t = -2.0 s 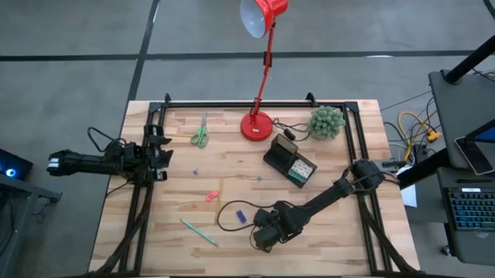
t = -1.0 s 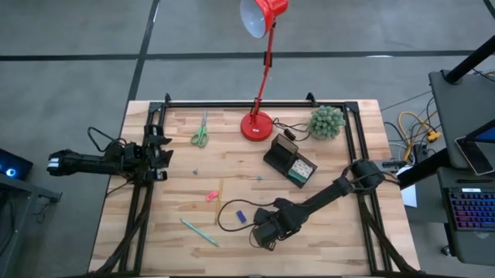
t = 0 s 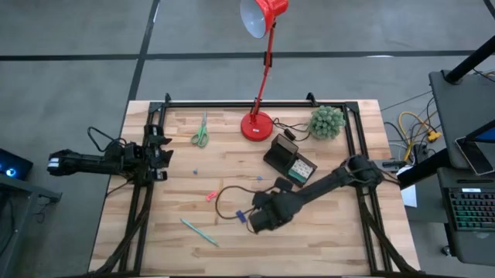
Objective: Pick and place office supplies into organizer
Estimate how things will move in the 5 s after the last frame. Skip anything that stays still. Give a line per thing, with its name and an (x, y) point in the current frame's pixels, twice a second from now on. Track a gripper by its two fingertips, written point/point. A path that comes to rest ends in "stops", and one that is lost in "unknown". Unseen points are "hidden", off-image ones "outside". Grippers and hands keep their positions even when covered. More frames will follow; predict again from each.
robot's right gripper: (271, 200)/(272, 198) (271, 176)/(272, 174) (271, 162)/(272, 161) (272, 156)/(273, 155) (272, 157)/(273, 156) (272, 158)/(274, 155) (271, 160)/(275, 155) (264, 165)/(266, 161) (258, 233)/(257, 229) (271, 242)/(270, 239) (260, 179)/(260, 176)

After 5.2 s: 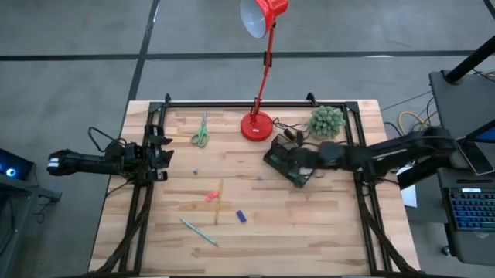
robot's left gripper: (174, 141)/(175, 150) (183, 144)/(184, 154) (195, 149)/(196, 159) (211, 171)/(209, 180) (244, 187)/(241, 195) (252, 189)/(248, 197) (253, 201)/(245, 214) (248, 209)/(239, 220) stops
robot's right gripper: (273, 162)/(273, 159) (306, 170)/(306, 167) (316, 164)/(315, 161) (323, 166)/(323, 163) stops

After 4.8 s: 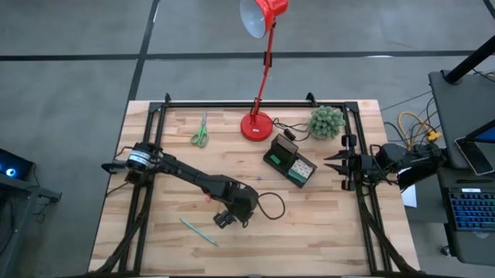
robot's left gripper: (249, 213)/(239, 222) (249, 212)/(241, 220) (247, 214)/(243, 218) (246, 216)/(245, 217) (250, 215)/(249, 216) (255, 211)/(254, 213) (269, 189)/(268, 190) (277, 165)/(276, 166) (275, 158)/(275, 159) (276, 158)/(275, 159) (255, 167)/(254, 170)

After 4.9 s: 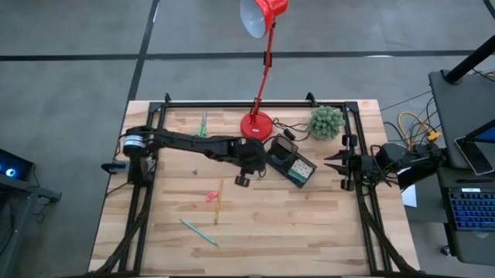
robot's left gripper: (261, 166)/(260, 167) (224, 171)/(226, 180) (210, 180)/(215, 188) (213, 188)/(217, 196) (207, 190)/(212, 198) (207, 191)/(212, 199) (212, 192)/(217, 199) (212, 192)/(217, 200) (209, 194)/(214, 201) (209, 195)/(212, 201) (210, 197)/(210, 198)

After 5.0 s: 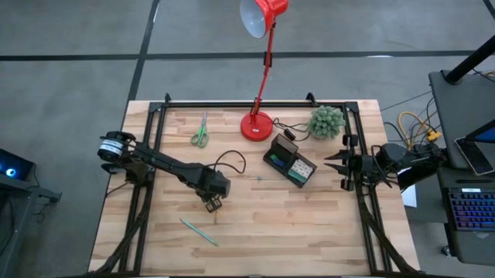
robot's left gripper: (210, 197)/(210, 198) (211, 196)/(211, 197) (229, 188)/(230, 189) (252, 169)/(252, 169) (254, 167)/(254, 168) (260, 175)/(260, 185) (258, 174)/(258, 184) (257, 176)/(257, 182) (257, 178)/(258, 179) (256, 178)/(256, 179) (261, 175)/(261, 177)

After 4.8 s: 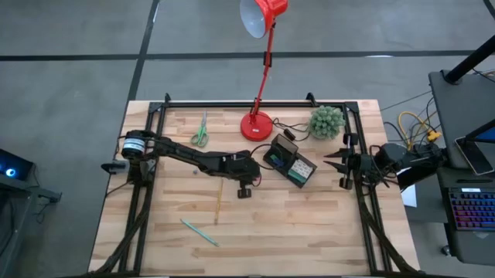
pink eraser: (255, 177) (268, 170) (274, 163) (275, 158) (274, 157) (270, 161) stops
robot's left gripper: (258, 176)/(258, 178) (271, 170)/(271, 171) (273, 153)/(273, 155) (275, 155)/(274, 156) (274, 154)/(274, 157) (274, 151)/(274, 159) (272, 158)/(273, 166) (264, 175)/(267, 181) (260, 162)/(265, 167) (257, 164)/(264, 168) (259, 170)/(265, 174)

